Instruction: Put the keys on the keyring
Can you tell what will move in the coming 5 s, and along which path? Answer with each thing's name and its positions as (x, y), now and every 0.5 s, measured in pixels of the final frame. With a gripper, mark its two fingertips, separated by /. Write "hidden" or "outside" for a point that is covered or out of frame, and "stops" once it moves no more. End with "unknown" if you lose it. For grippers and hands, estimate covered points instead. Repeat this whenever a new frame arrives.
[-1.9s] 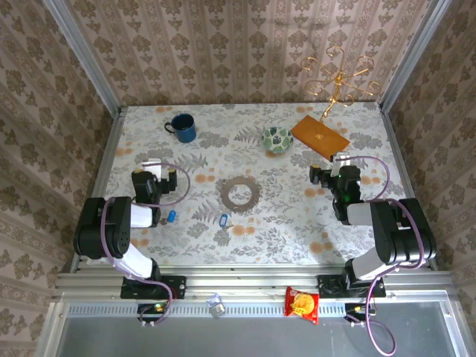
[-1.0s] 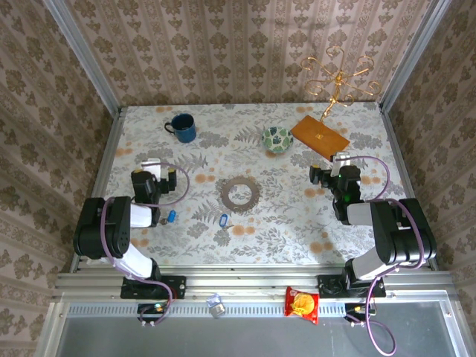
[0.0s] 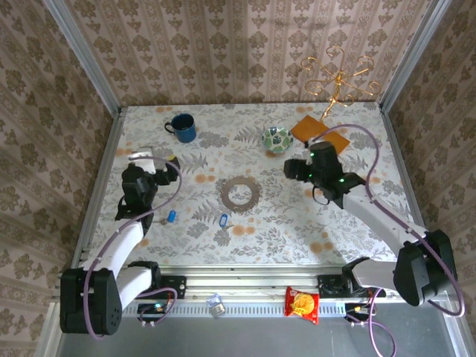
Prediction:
flat metal ring with small keyrings: (240, 194) (240, 194) (240, 194) (240, 194) (246, 199) (252, 206) (254, 206) stops
robot's left gripper: (146, 159)/(172, 156) (170, 187)/(193, 181) (171, 197)/(192, 188) (171, 197)/(192, 189) (170, 198)/(191, 190) (175, 196)/(196, 190) (184, 193)/(205, 191) stops
robot's right gripper: (289, 165)/(308, 165) (253, 204)/(265, 202) (235, 209)/(243, 207) (235, 210)/(242, 207) (247, 210)/(247, 210) (269, 215)/(269, 214) (269, 214)/(279, 210) (269, 223)/(276, 226) (268, 220)/(273, 223) (270, 220)/(273, 222) (271, 218)/(271, 218)

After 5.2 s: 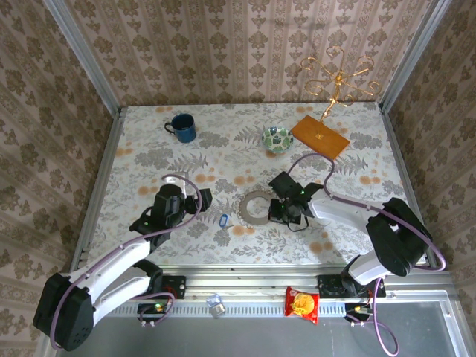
flat metal ring with small keyrings: (257, 208) (259, 212) (260, 213) (260, 213) (260, 212) (266, 209) (264, 211) (257, 216) (252, 218) (244, 214) (233, 208)
robot's left gripper: (185, 191)/(207, 190) (186, 192)/(208, 191) (185, 191)/(207, 191) (185, 191)/(207, 191) (185, 192)/(207, 191) (200, 168)/(216, 177) (235, 180)/(239, 191) (248, 197)/(249, 204) (251, 201)/(251, 206) (249, 204)/(249, 204) (232, 191)/(232, 191)
robot's right gripper: (274, 219)/(275, 219) (276, 228)/(276, 228) (274, 226)/(278, 225) (273, 223)/(276, 223) (275, 222)/(276, 222) (268, 194)/(269, 193) (260, 187)/(260, 186) (254, 196)/(254, 195) (250, 204)/(250, 203) (256, 199)/(259, 192) (262, 217)/(268, 211)

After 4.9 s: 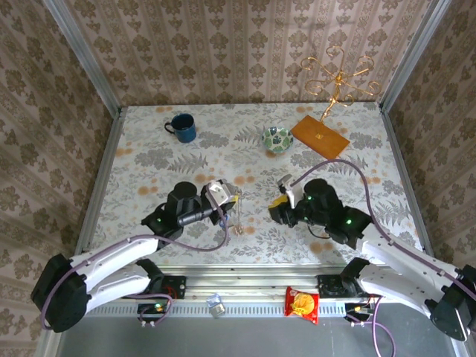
flat metal ring with small keyrings: (238, 211) (211, 194) (187, 178) (190, 190) (188, 192) (195, 195) (219, 199) (236, 216) (244, 225) stops
key with blue tag: (225, 222) (225, 222) hidden hidden hidden hidden (260, 225) (251, 219) (245, 218) (243, 217) (244, 214)
robot's left gripper: (237, 196)/(237, 196) (203, 173)/(204, 173) (180, 174)/(181, 174) (179, 177)/(180, 177) (179, 178)/(180, 178) (183, 179)/(183, 179) (214, 192)/(214, 192) (236, 211)/(236, 212) (239, 211)/(239, 212) stops
robot's right gripper: (268, 208)/(274, 203) (242, 224)/(247, 219) (227, 227)/(232, 225) (224, 227)/(228, 226) (224, 226)/(224, 226) (242, 227)/(243, 227) (262, 223)/(262, 222) (253, 212)/(253, 212) (249, 213)/(249, 213) stops

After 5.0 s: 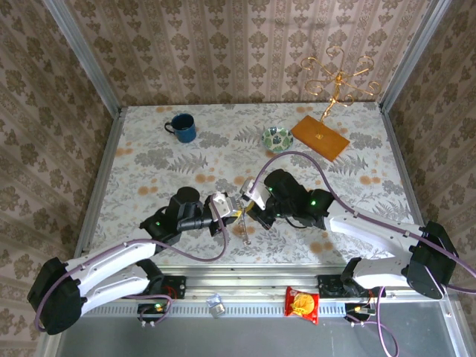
key with blue tag: (244, 214) (245, 216) (246, 219) (246, 219) (245, 219) (245, 221) stops
robot's right gripper: (248, 210)/(248, 210) (248, 211)/(248, 210) (254, 222)/(258, 214) (246, 220)/(248, 213) (246, 219)/(248, 211) (244, 218)/(245, 212) (244, 216)/(244, 215) (244, 218)/(244, 218) (244, 220)/(244, 218) (251, 221)/(252, 213) (247, 221)/(248, 215)

